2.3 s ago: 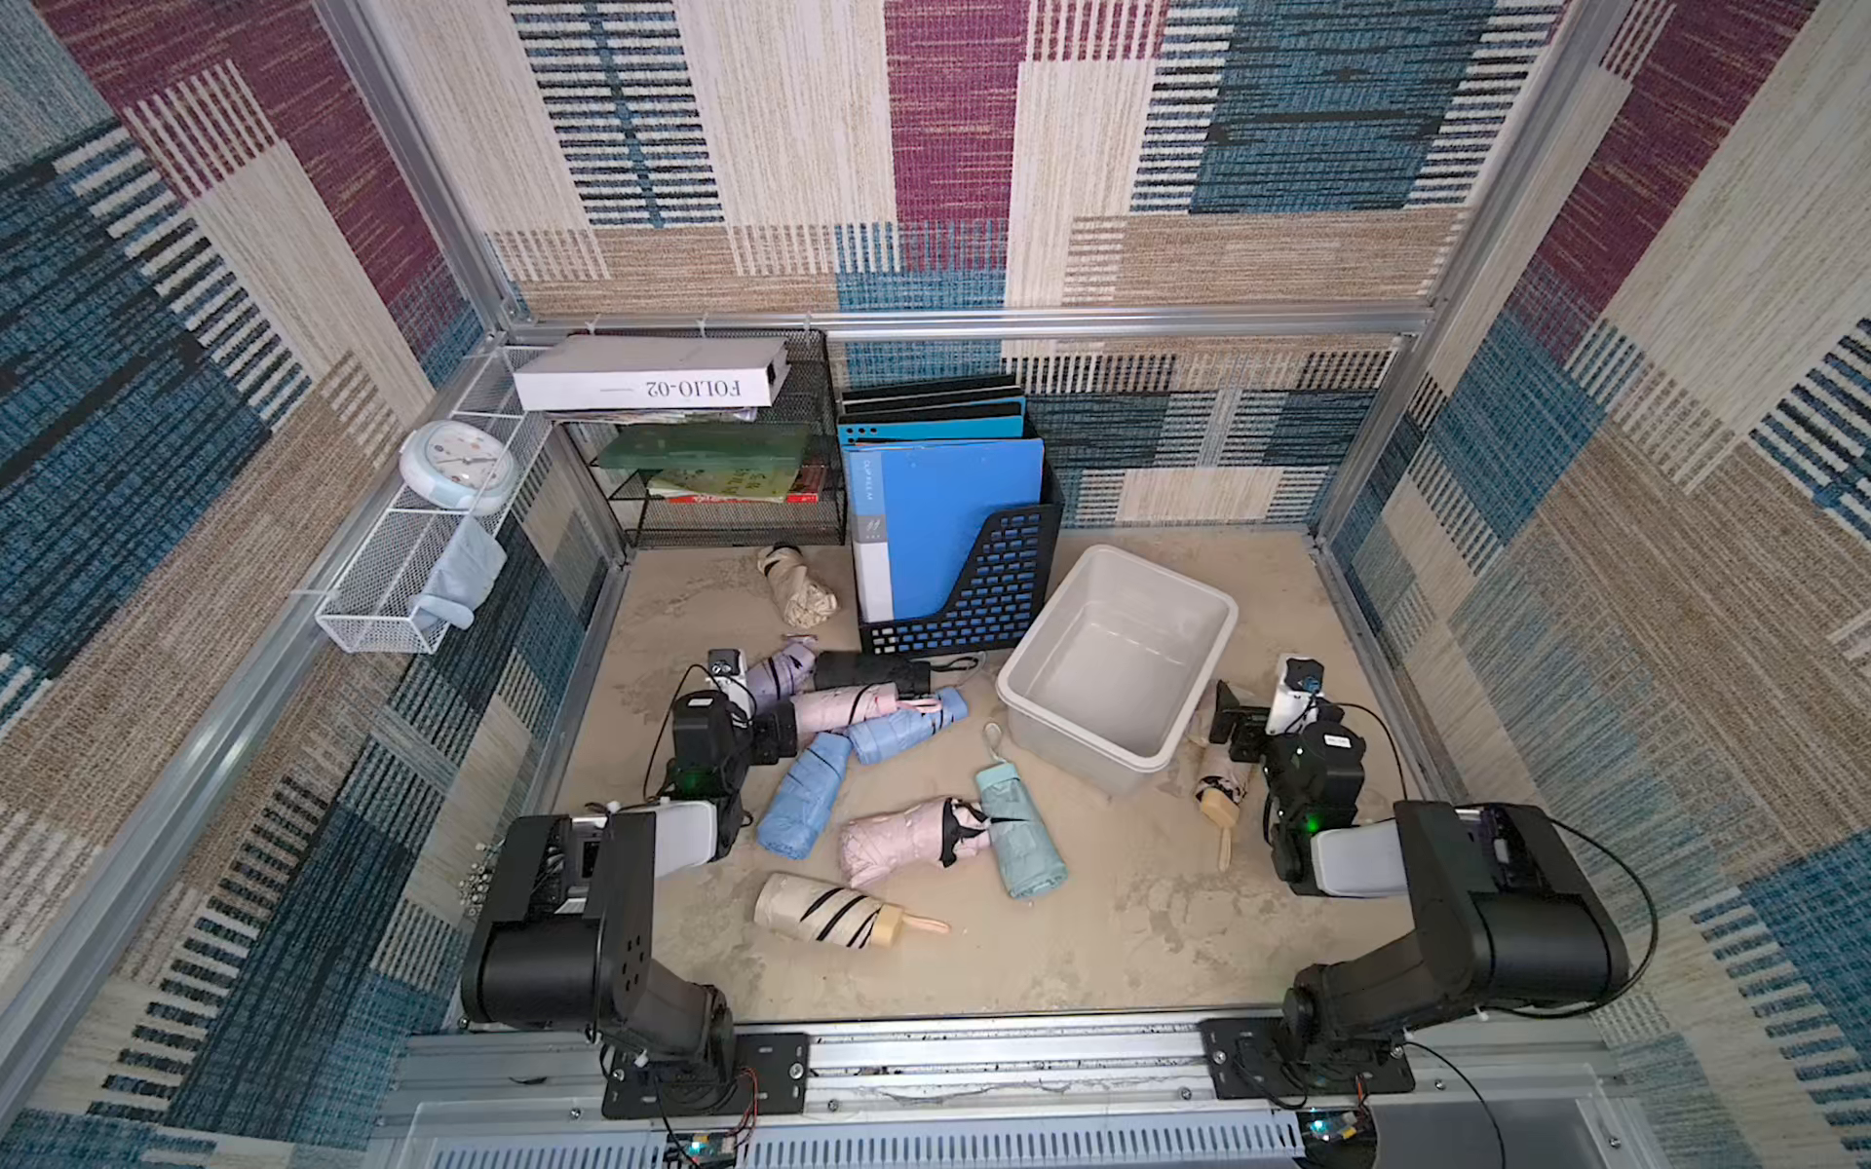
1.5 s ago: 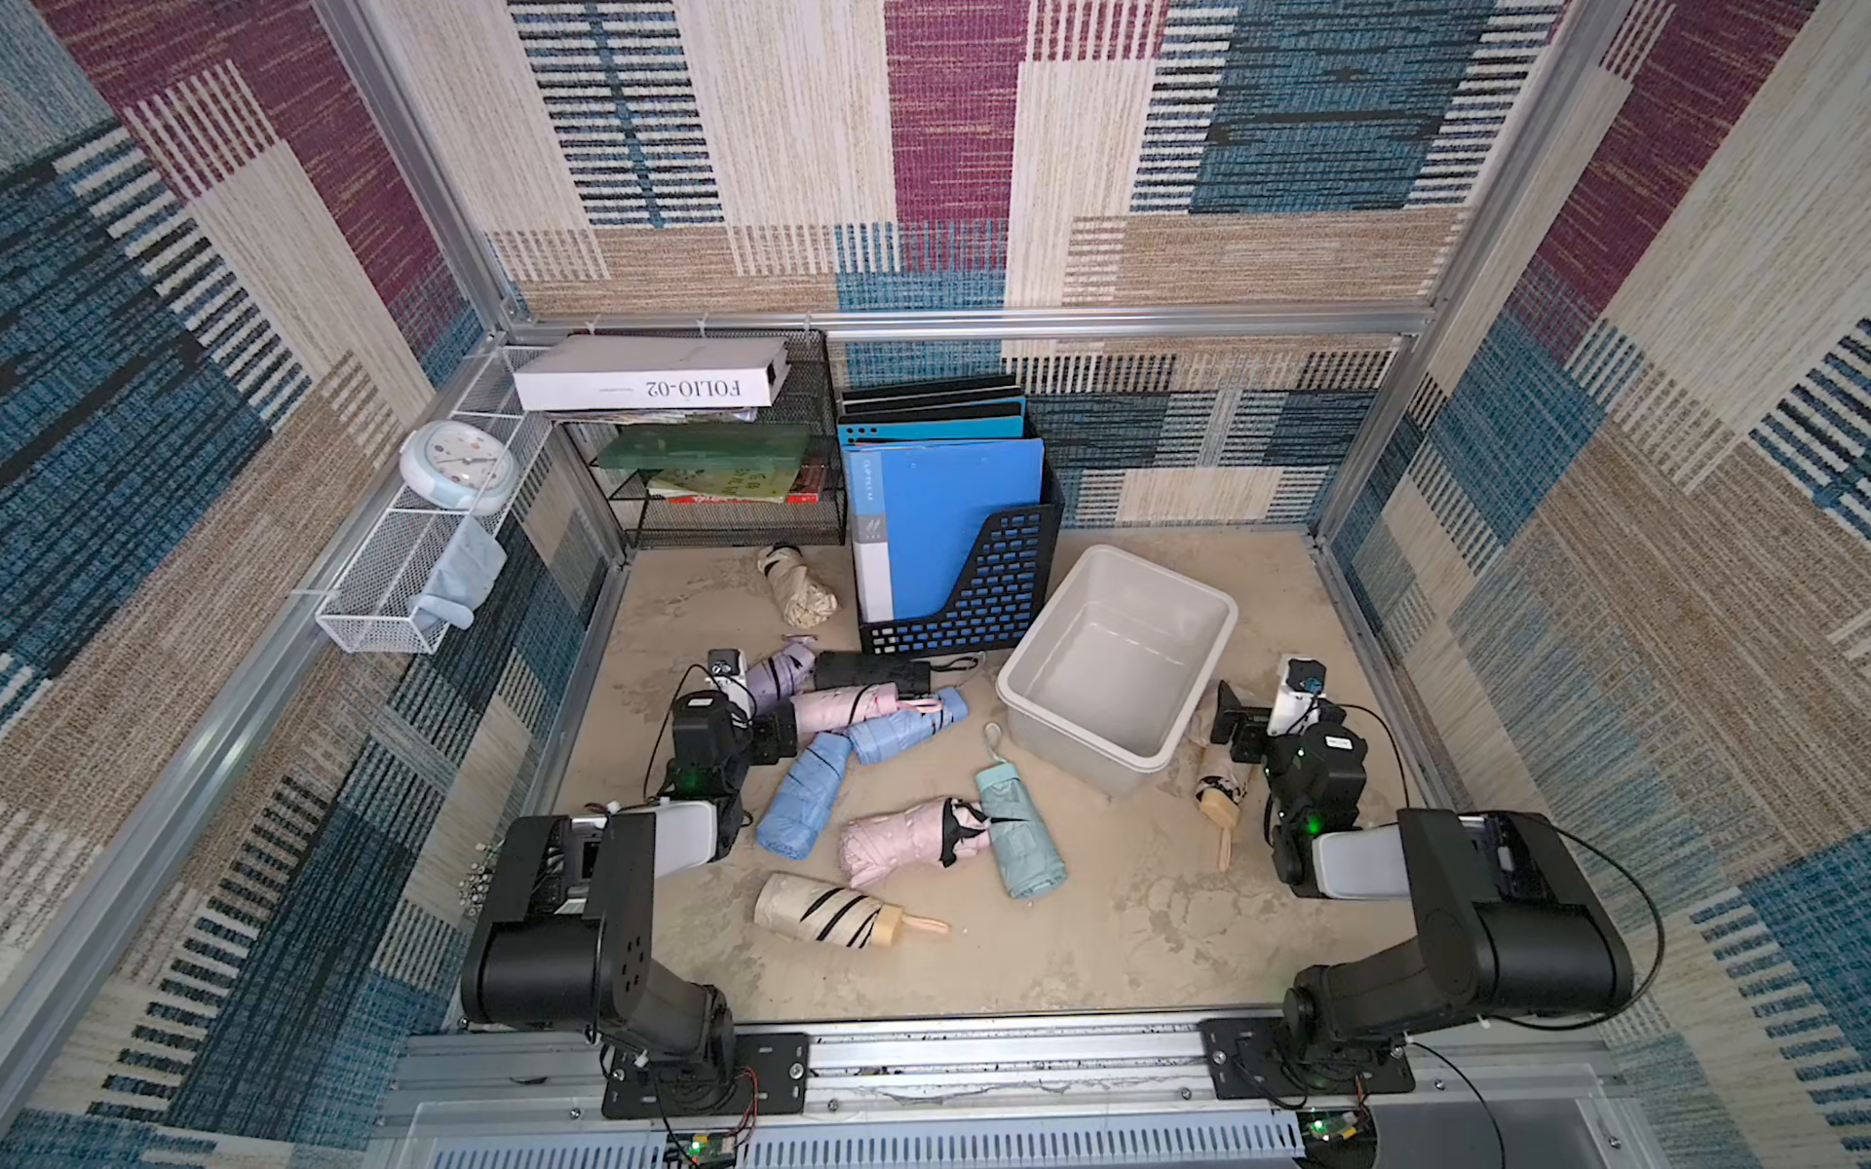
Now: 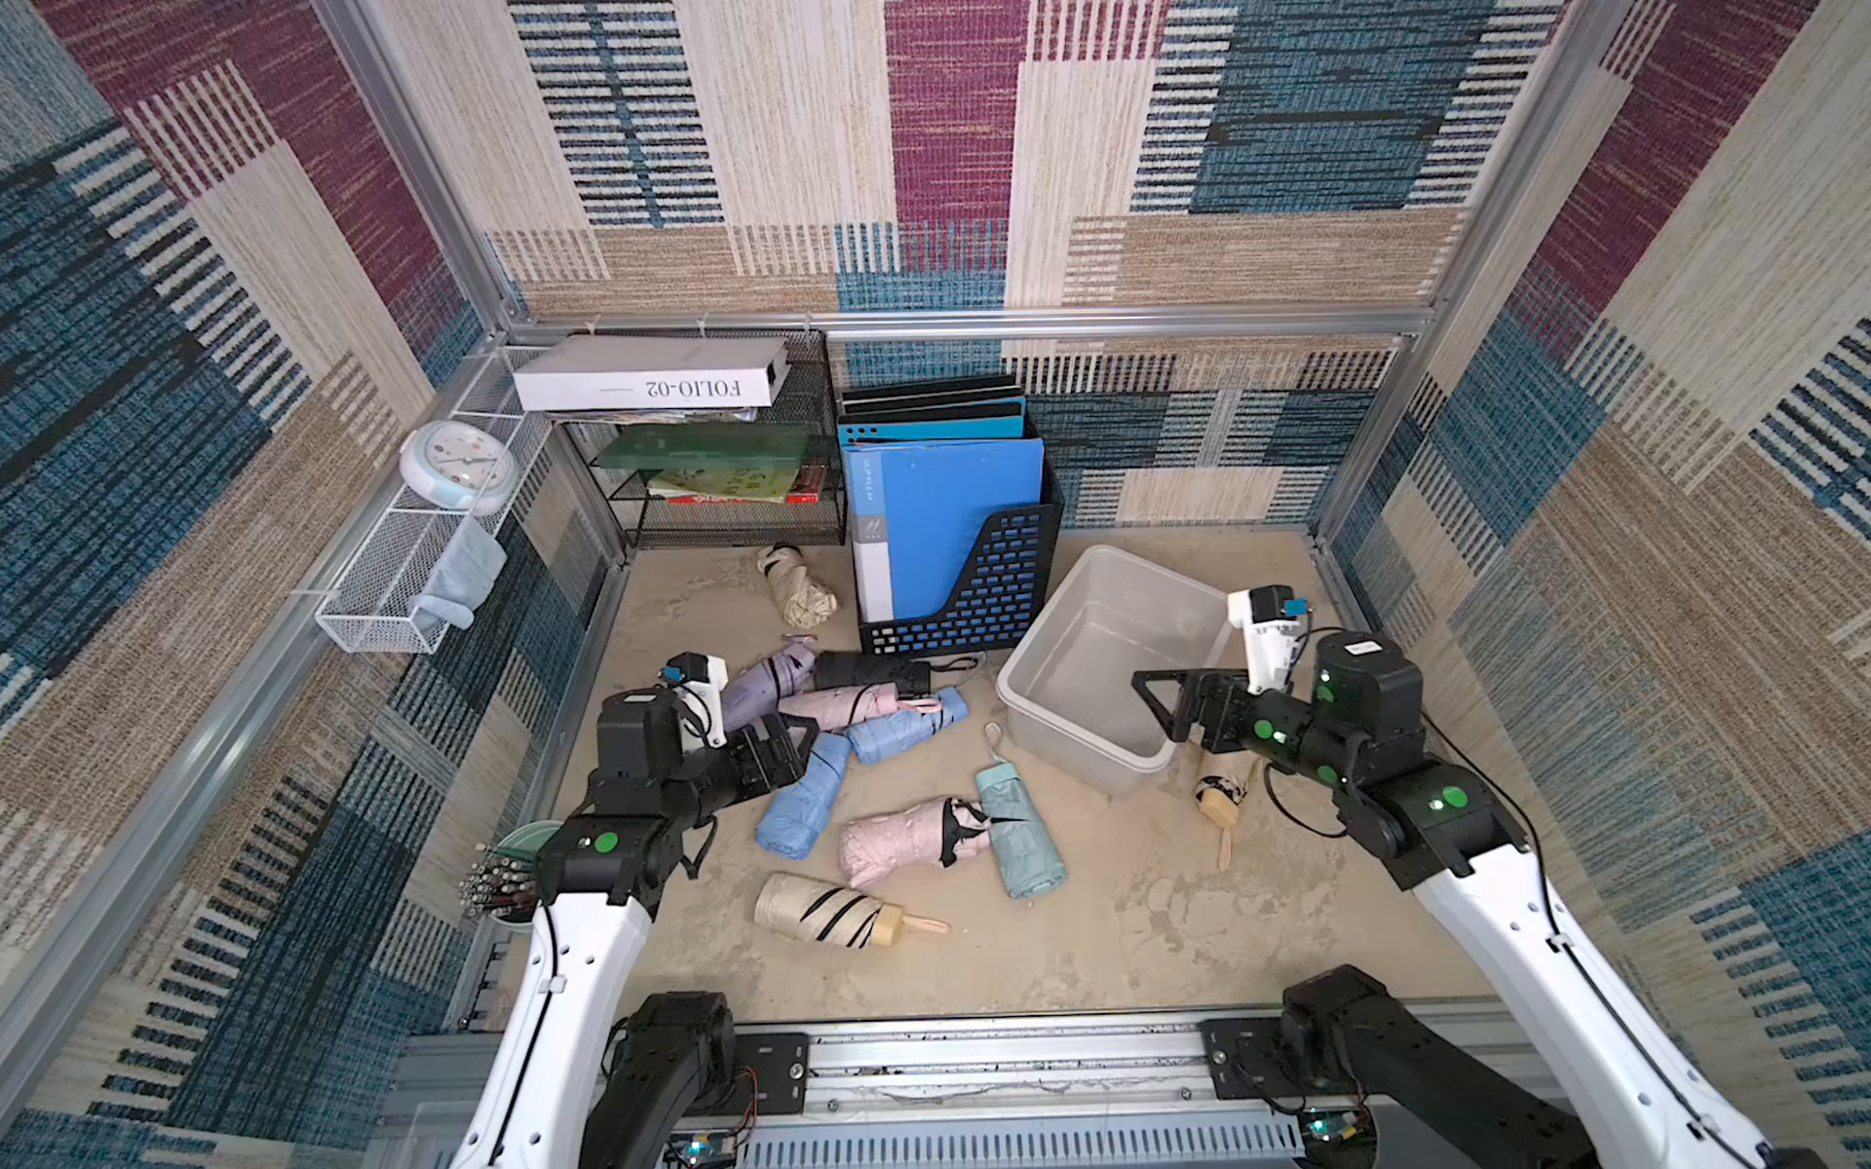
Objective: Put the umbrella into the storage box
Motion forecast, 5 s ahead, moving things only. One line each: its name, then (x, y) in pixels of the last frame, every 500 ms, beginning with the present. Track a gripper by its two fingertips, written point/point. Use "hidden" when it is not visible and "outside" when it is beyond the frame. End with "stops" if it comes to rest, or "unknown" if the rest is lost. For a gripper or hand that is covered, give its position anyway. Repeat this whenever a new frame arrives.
pink folded umbrella with black trim: (912, 839) (912, 839) (912, 839) (912, 840) (912, 840) (912, 837) (912, 820) (902, 802) (876, 799) stops
robot's left gripper: (759, 747)/(817, 726) (889, 760)/(944, 803) (906, 783)/(941, 851) (901, 800)/(927, 870) (897, 810)/(917, 873) (900, 822)/(911, 859) (901, 820)/(910, 843) (909, 781)/(930, 800) (868, 784)/(894, 788) (857, 786)/(883, 786) (853, 789)/(877, 783)
robot's right gripper: (1138, 676)/(1193, 675) (1131, 681)/(1197, 681) (1147, 643)/(1221, 645) (1153, 597)/(1234, 602) (1159, 573)/(1236, 582) (1153, 570)/(1228, 577) (1134, 608)/(1205, 586) (1082, 714)/(1125, 673) (1055, 747)/(1084, 721) (1035, 739)/(1047, 732) (1005, 702)/(1018, 698)

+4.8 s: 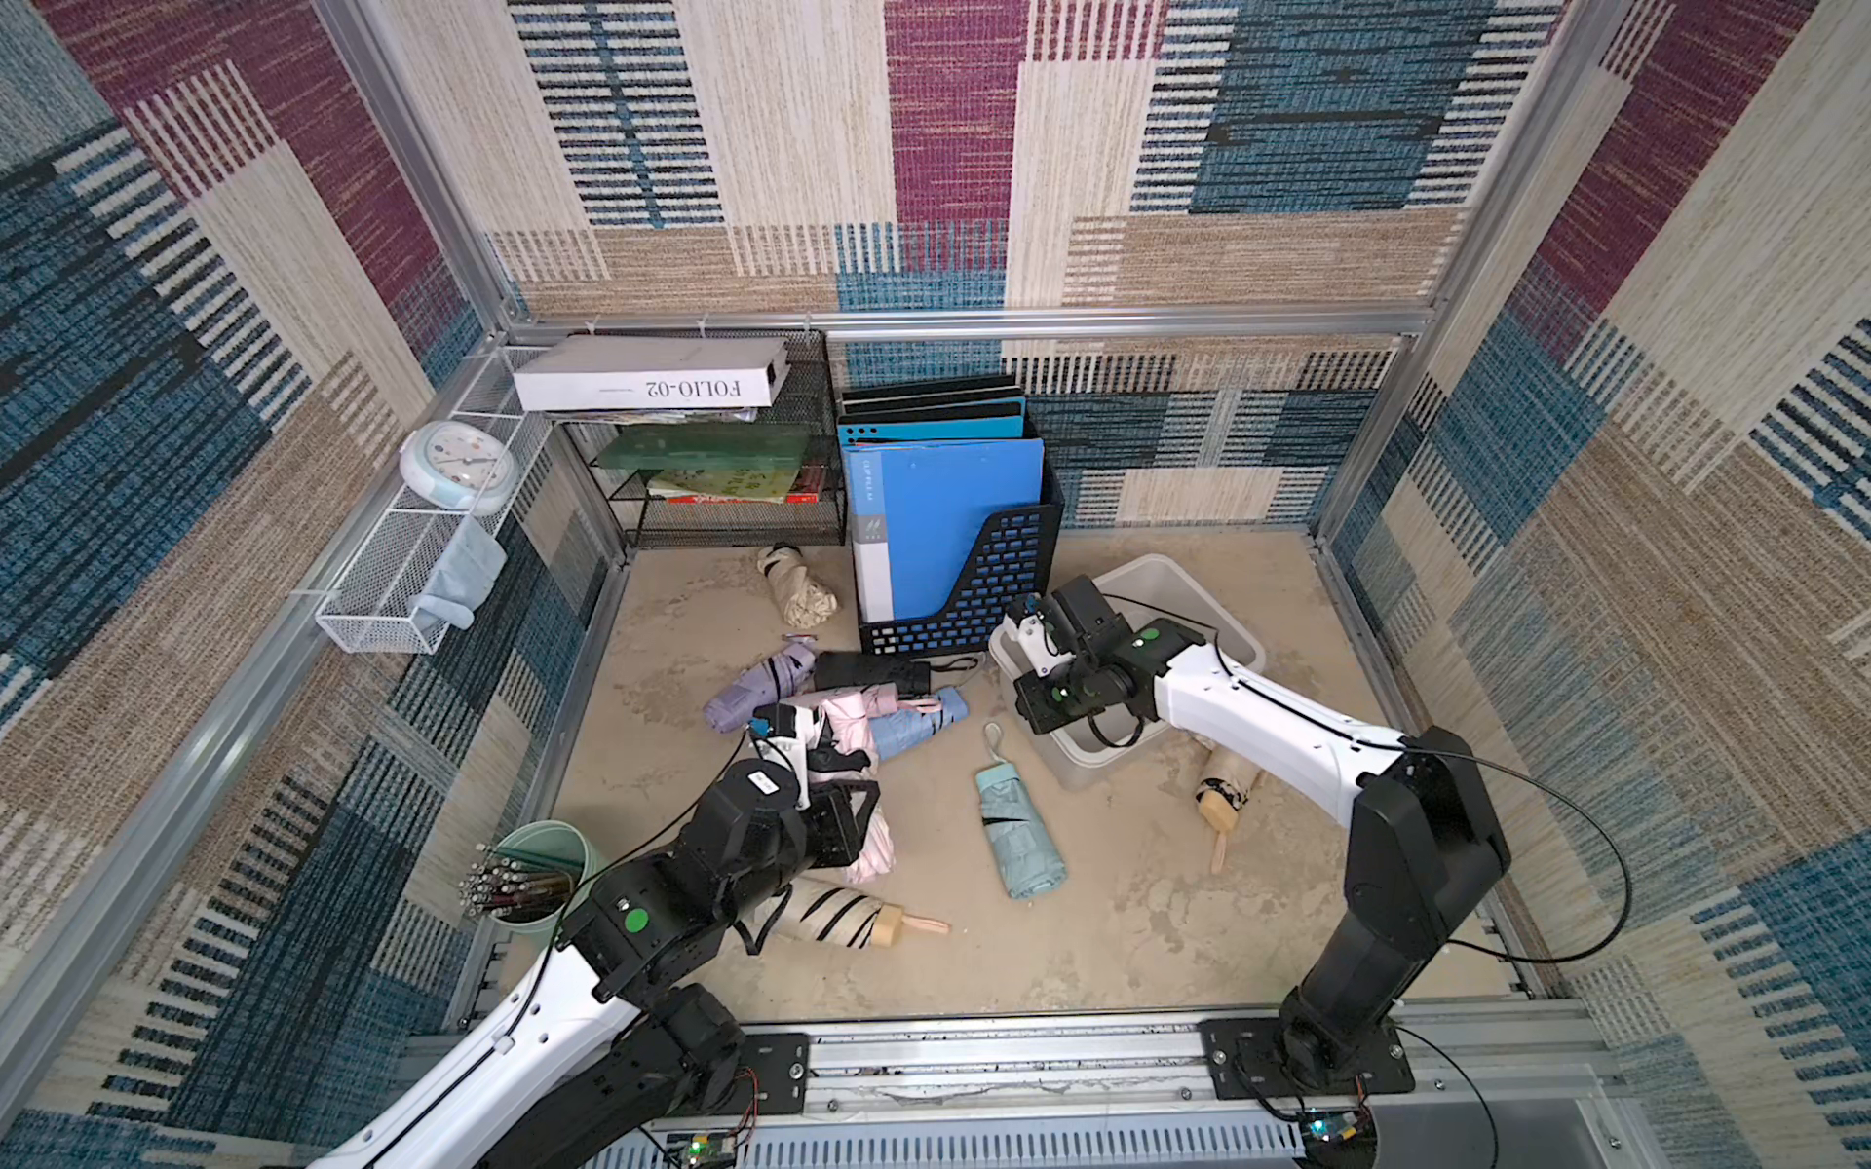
pink folded umbrella with black trim: (854, 804) (883, 769) (988, 687) (1003, 669) (997, 663) (986, 664) (978, 664) (997, 648) (1074, 650) (1061, 700) (1061, 727)
robot's left gripper: (850, 791)/(875, 788) (877, 771)/(900, 764) (995, 688)/(1013, 693) (1011, 669)/(1030, 678) (1000, 666)/(1021, 672) (987, 671)/(1010, 673) (971, 673)/(1025, 681) (937, 676)/(1002, 696) (886, 743)/(947, 726) (916, 747)/(964, 719) (970, 721)/(1002, 700)
robot's right gripper: (1019, 709)/(1028, 705) (974, 684)/(1019, 677) (1012, 680)/(1045, 640) (993, 630)/(1029, 617) (966, 619)/(993, 616) (964, 616)/(978, 615) (962, 617)/(969, 617) (1001, 592)/(1011, 594) (1069, 609)/(1081, 609) (1051, 677)/(1062, 677) (1034, 711)/(1049, 709)

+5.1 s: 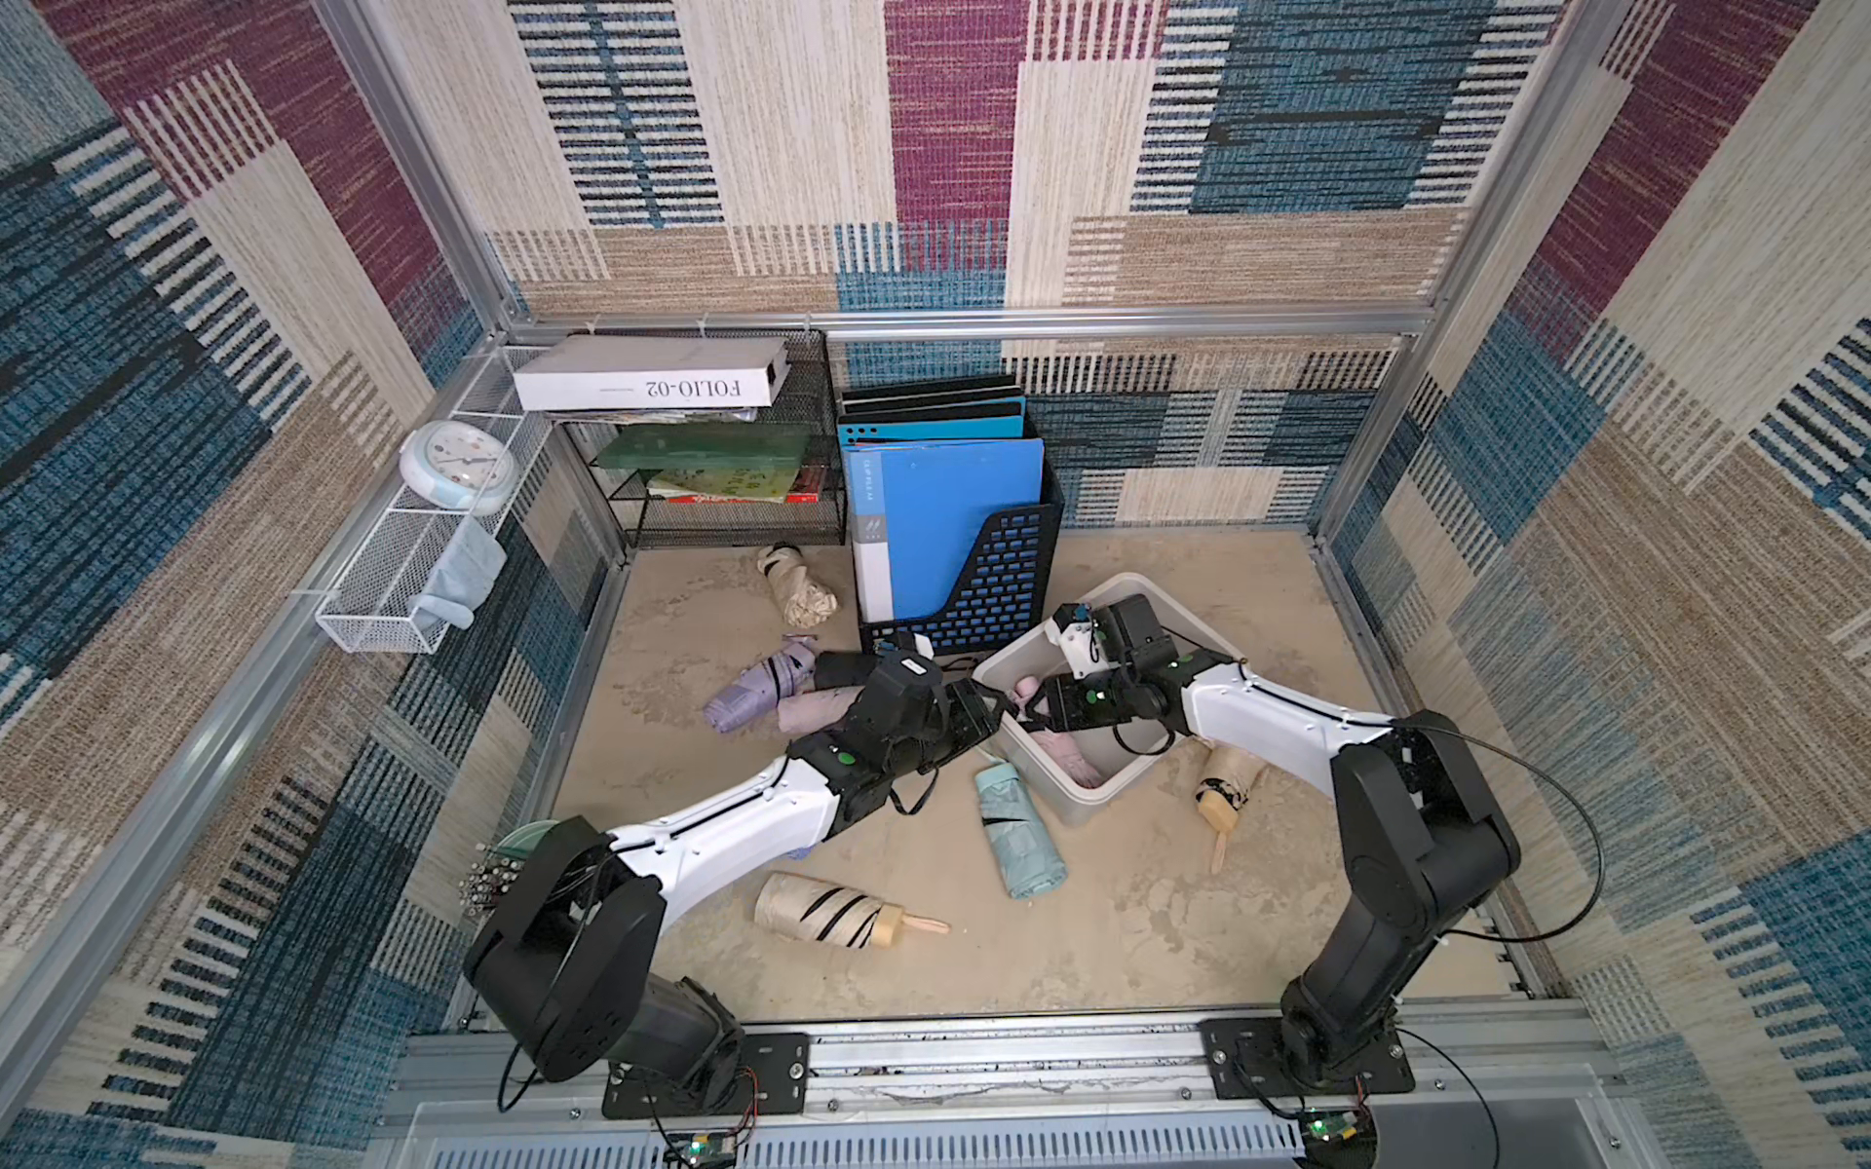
grey plastic storage box: (1105, 693) (1120, 693) (1130, 693) (1136, 693) (1144, 693) stops
beige umbrella with wooden handle: (1237, 757) (1240, 762) (1243, 769) (1246, 776) (1253, 782) stops
robot's left gripper: (975, 719)/(1005, 698) (1003, 702)/(1017, 693) (1013, 694)/(1027, 686) (1016, 691)/(1032, 684) (1020, 688)/(1036, 683) (1020, 682)/(1047, 676) (965, 683)/(1011, 668) (824, 796)/(868, 761) (753, 818)/(798, 772) (732, 803)/(780, 759) (725, 803)/(774, 758)
robot's right gripper: (1026, 710)/(1051, 707) (1047, 709)/(1066, 707) (1049, 694)/(1079, 693) (1074, 682)/(1094, 684) (1059, 704)/(1075, 707) (1051, 687)/(1088, 692) (1075, 662)/(1120, 661) (981, 764)/(1014, 728) (892, 932)/(900, 863) (846, 955)/(852, 882) (837, 947)/(846, 888)

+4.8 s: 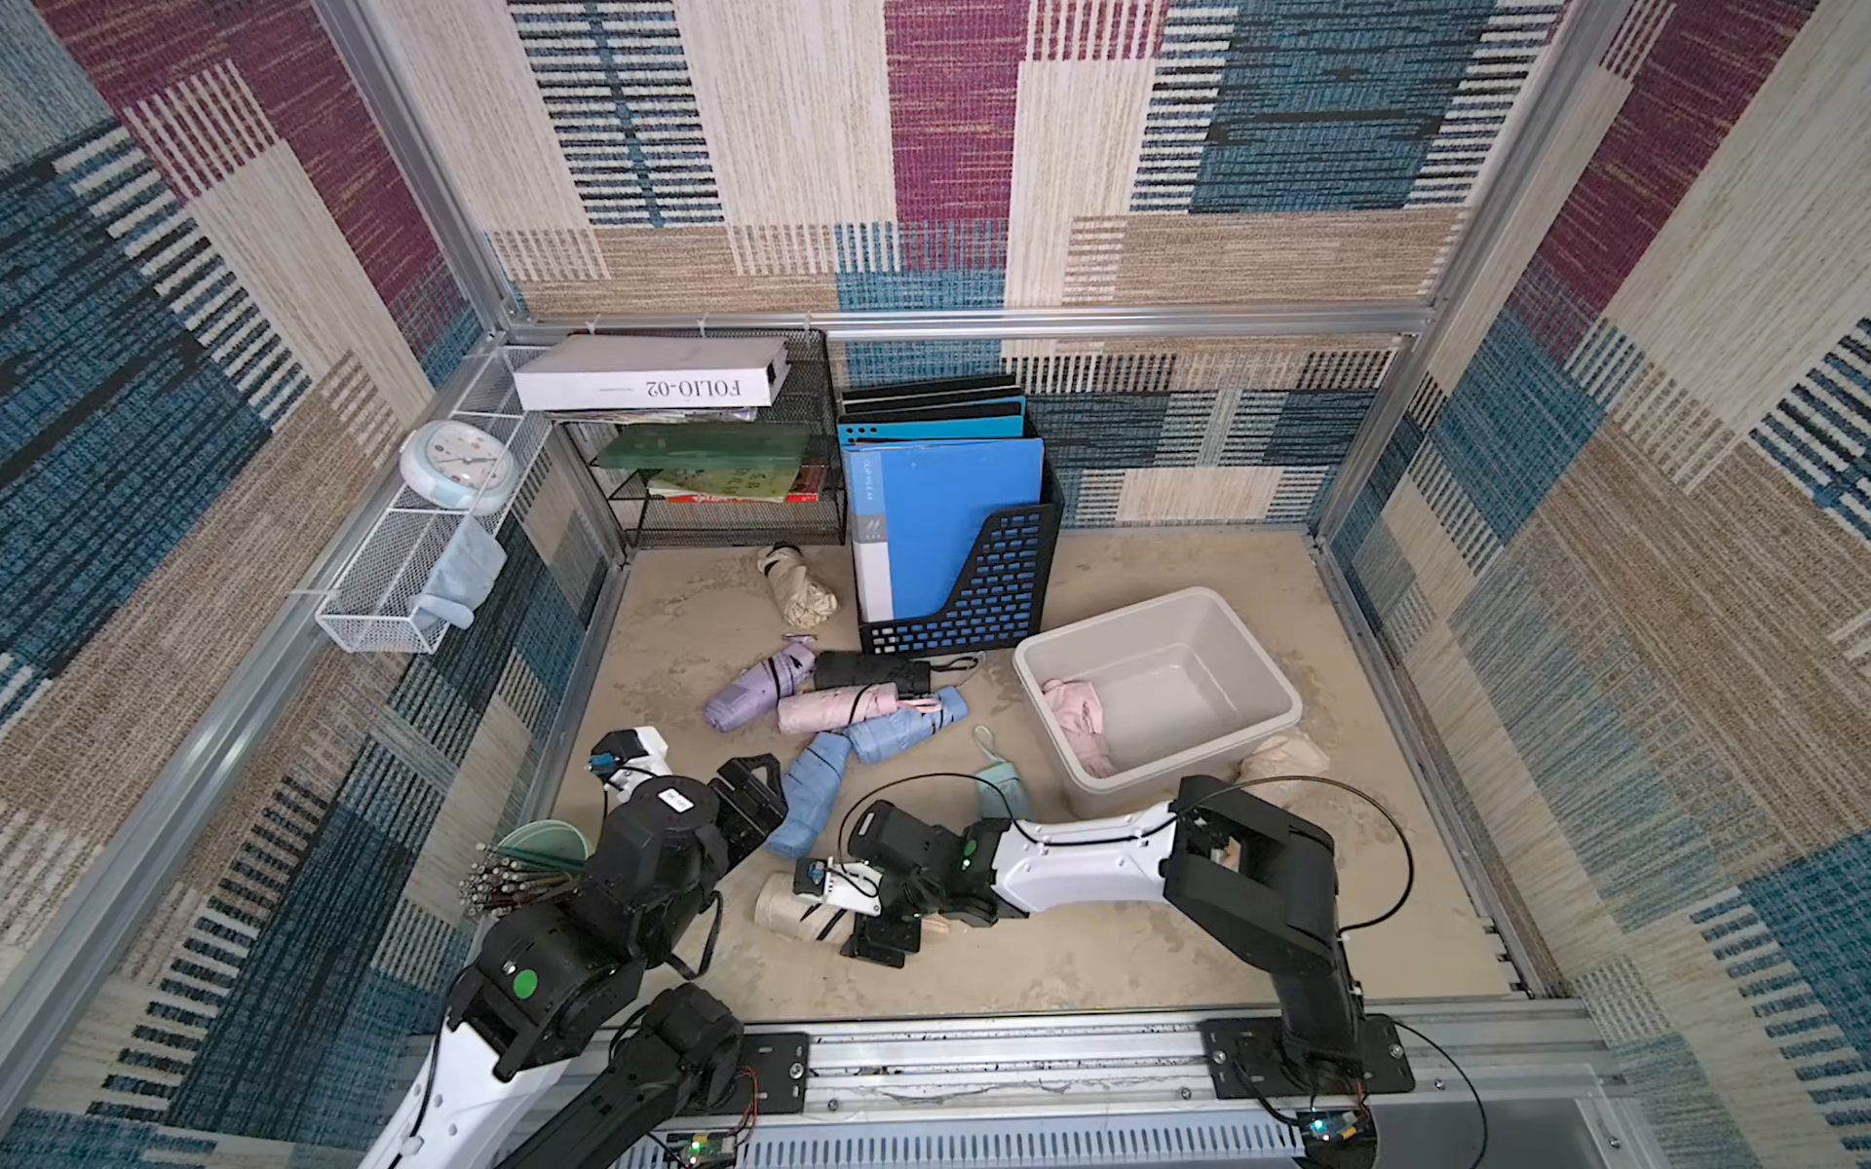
cream umbrella with black stripes: (830, 912) (827, 915) (844, 910) (883, 877) (948, 791) (975, 753) (975, 743) (976, 729) (980, 676) (978, 581) (982, 493)
robot's left gripper: (726, 804)/(775, 760) (728, 801)/(776, 757) (732, 796)/(780, 751) (729, 756)/(785, 719) (828, 730)/(885, 695) (896, 752)/(935, 692) (921, 746)/(941, 691) (935, 718)/(945, 687) (940, 681)/(949, 652) (938, 576)/(944, 551) (942, 498)/(943, 477)
robot's right gripper: (844, 953)/(852, 886) (835, 937)/(844, 892) (853, 926)/(858, 899) (888, 895)/(895, 868) (975, 796)/(986, 767) (987, 751)/(996, 722) (970, 739)/(978, 710) (975, 730)/(984, 702) (954, 715)/(992, 647) (976, 596)/(1038, 581) (989, 517)/(1021, 541)

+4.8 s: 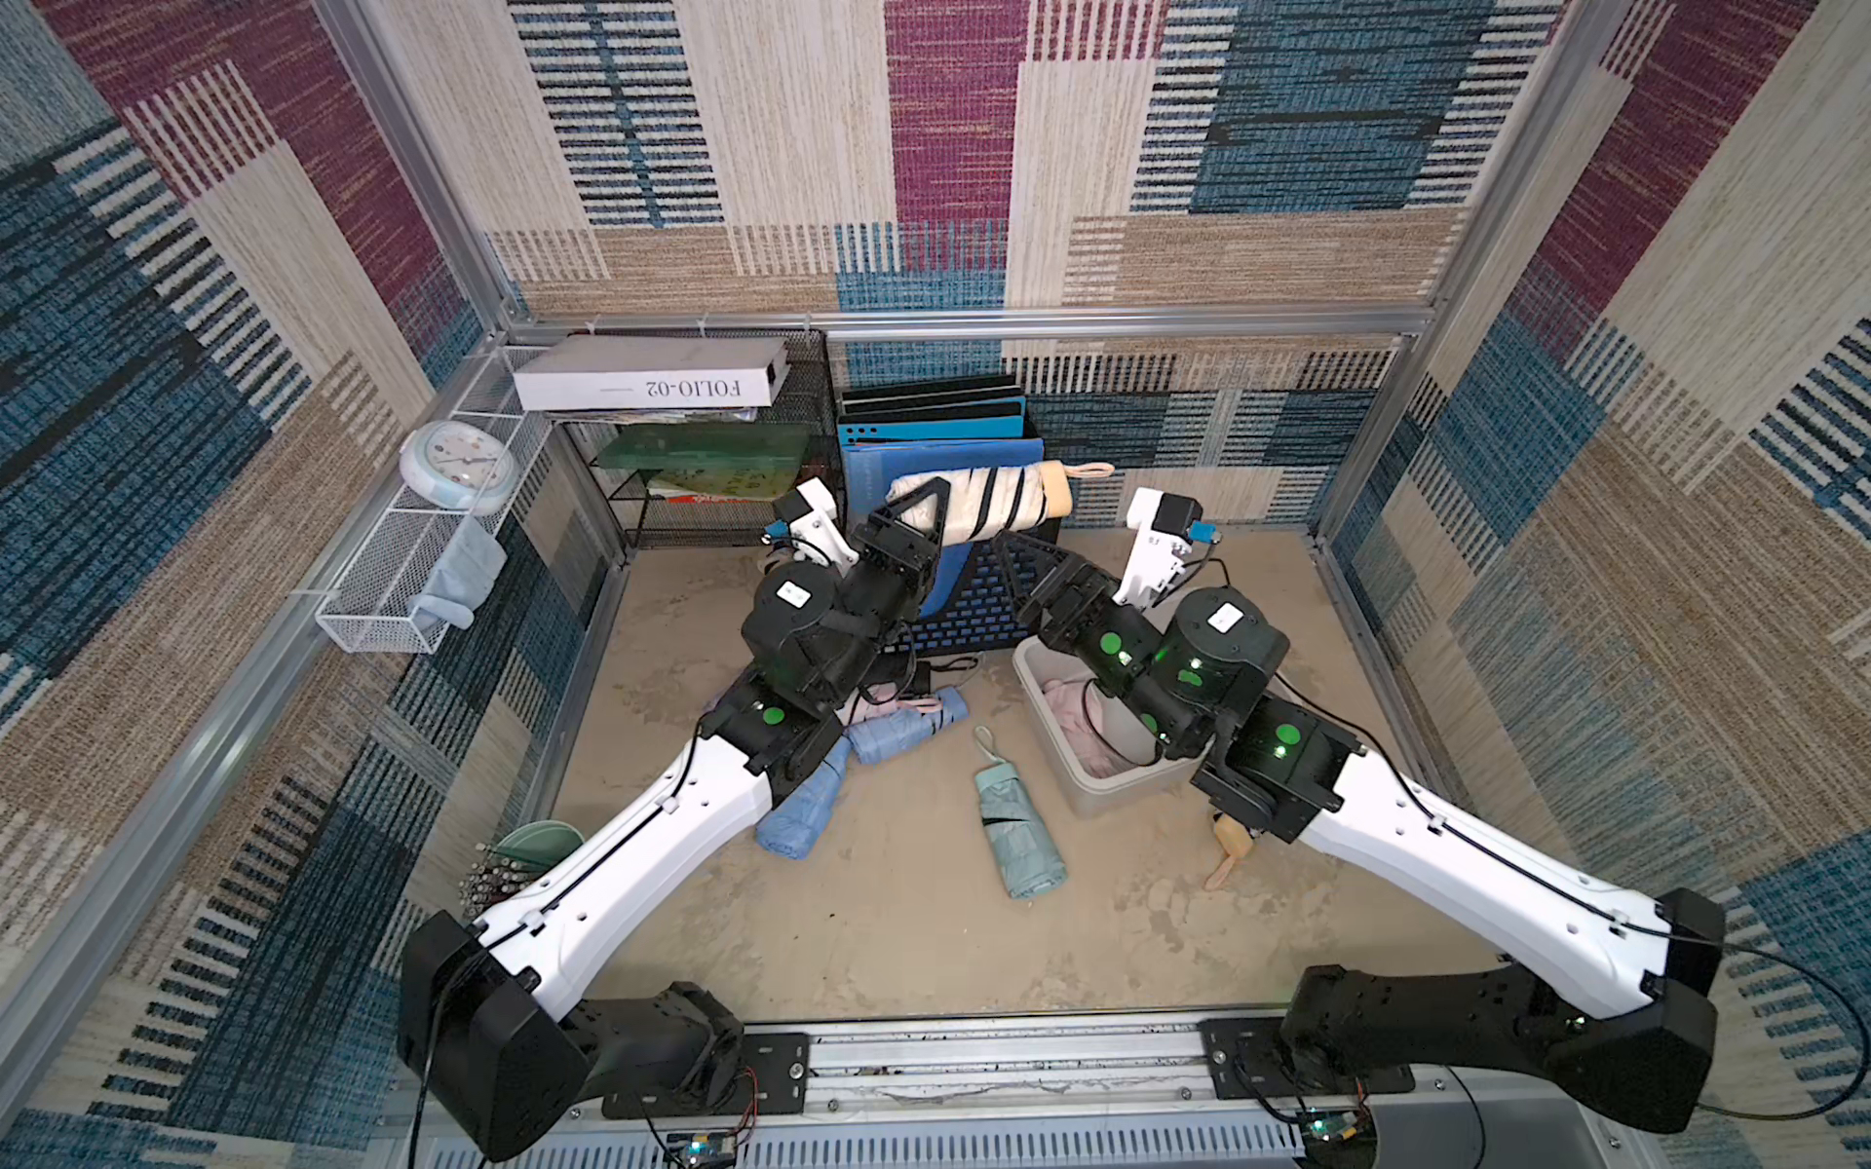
cream umbrella with black stripes: (982, 500) (982, 482) (999, 486) (1012, 486) (1031, 488) (1085, 527) (1130, 612) (1129, 693) (1122, 723) stops
robot's left gripper: (941, 505)/(945, 484) (946, 492)/(944, 472) (962, 503)/(961, 484) (977, 500)/(974, 481) (988, 508)/(983, 478) (971, 610)/(980, 562) (984, 693)/(1023, 649) (1020, 716)/(1054, 686) (1036, 710)/(1051, 696) (1036, 704)/(1048, 693) (1006, 697)/(1028, 678)
robot's right gripper: (1001, 534)/(1039, 555) (980, 482)/(1008, 509) (983, 476)/(999, 499) (1000, 469)/(1006, 483) (1009, 467)/(1017, 481) (1080, 499)/(1101, 509) (1109, 626)/(1135, 619) (1117, 706)/(1140, 697) (1105, 737)/(1127, 728) (1102, 717)/(1140, 708) (1105, 718)/(1135, 719)

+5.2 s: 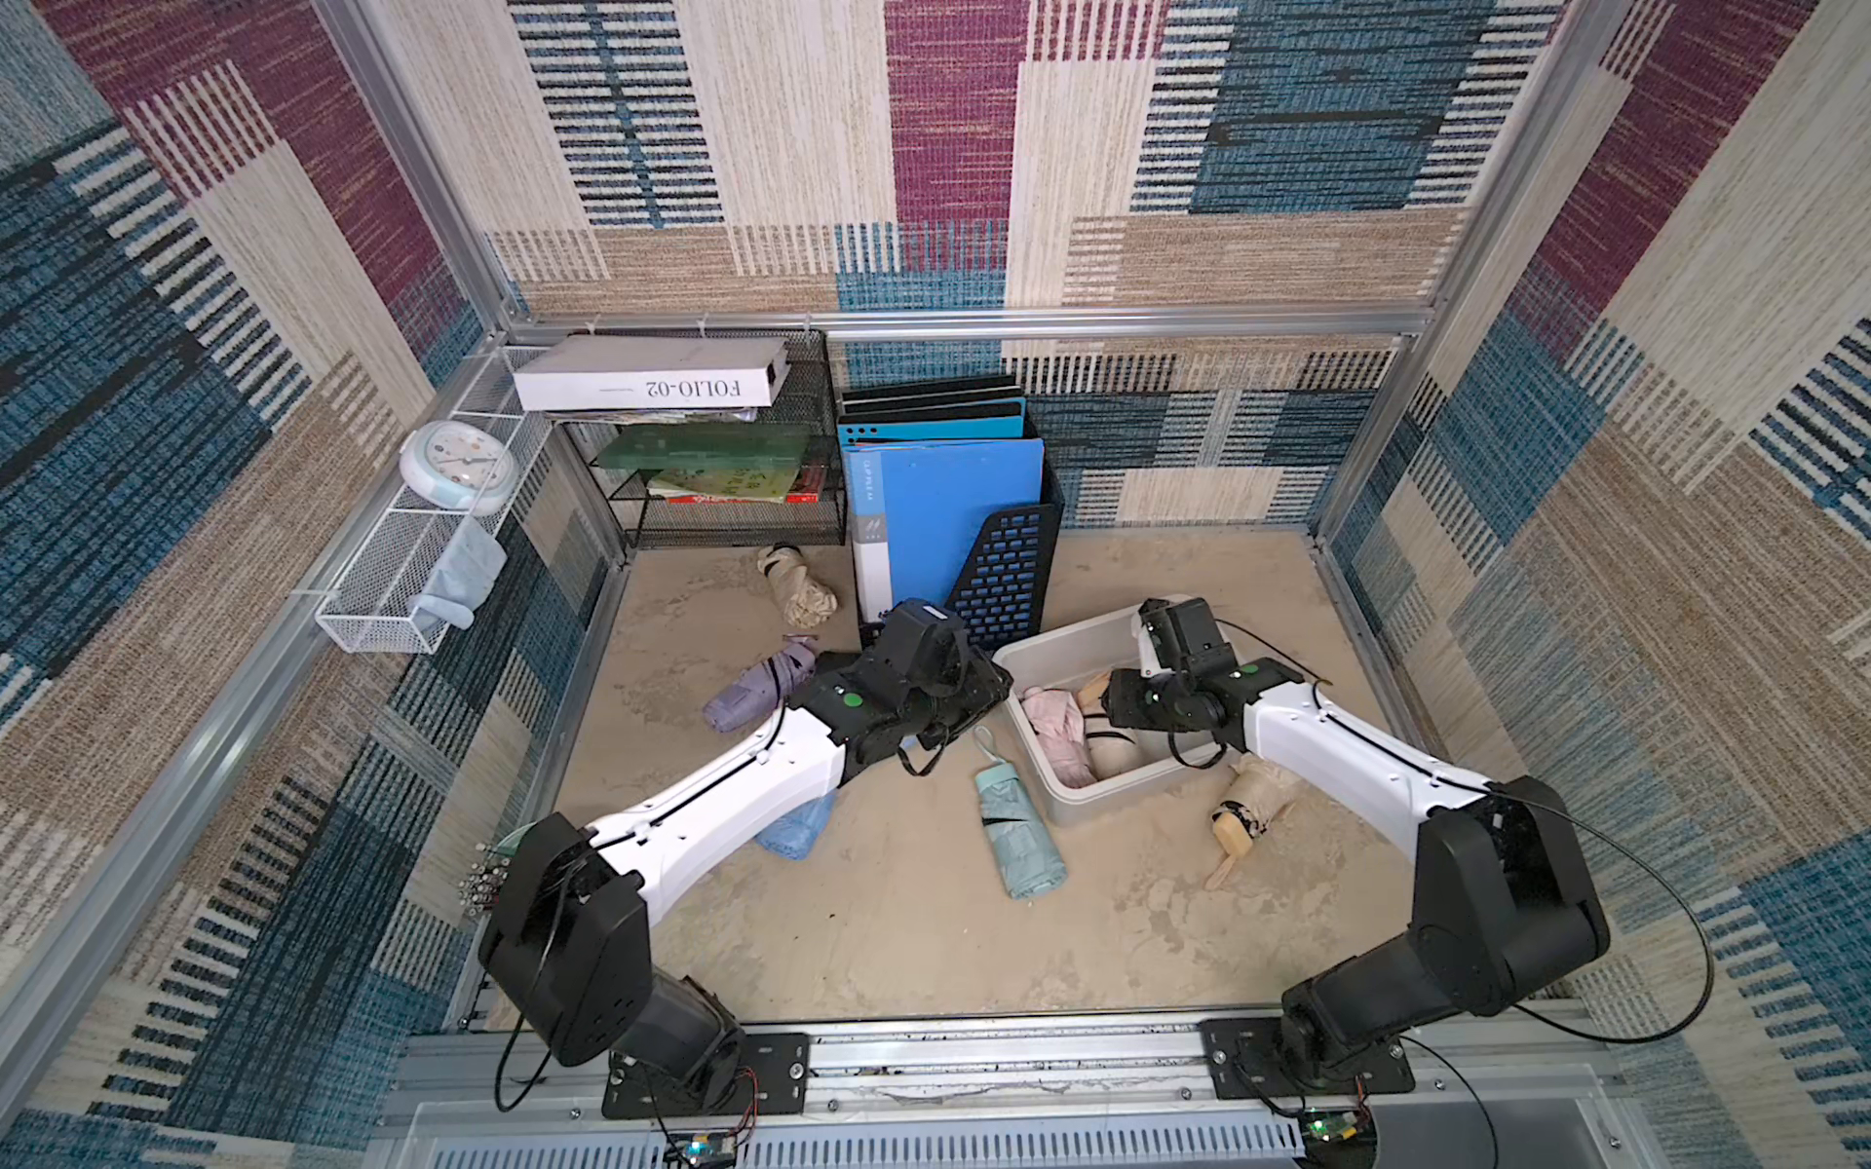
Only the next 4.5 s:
light blue folded umbrella: (804, 795) (804, 795) (804, 795) (804, 795) (804, 795) (804, 795) (803, 799) (804, 803) (831, 739) (904, 668)
robot's left gripper: (979, 704)/(1010, 679) (931, 735)/(964, 708) (895, 748)/(929, 723) (800, 768)/(859, 743) (771, 792)/(841, 790) (770, 800)/(844, 801) (783, 804)/(834, 804) (780, 820)/(824, 817) (807, 763)/(846, 754) (899, 663)/(927, 663)
robot's right gripper: (1104, 701)/(1138, 704) (1089, 711)/(1117, 715) (1070, 696)/(1102, 700) (1082, 668)/(1122, 667) (1084, 685)/(1127, 681) (1088, 682)/(1131, 678) (1090, 680)/(1133, 676) (1095, 682)/(1138, 679) (1081, 656)/(1121, 651) (1027, 621)/(1053, 607)

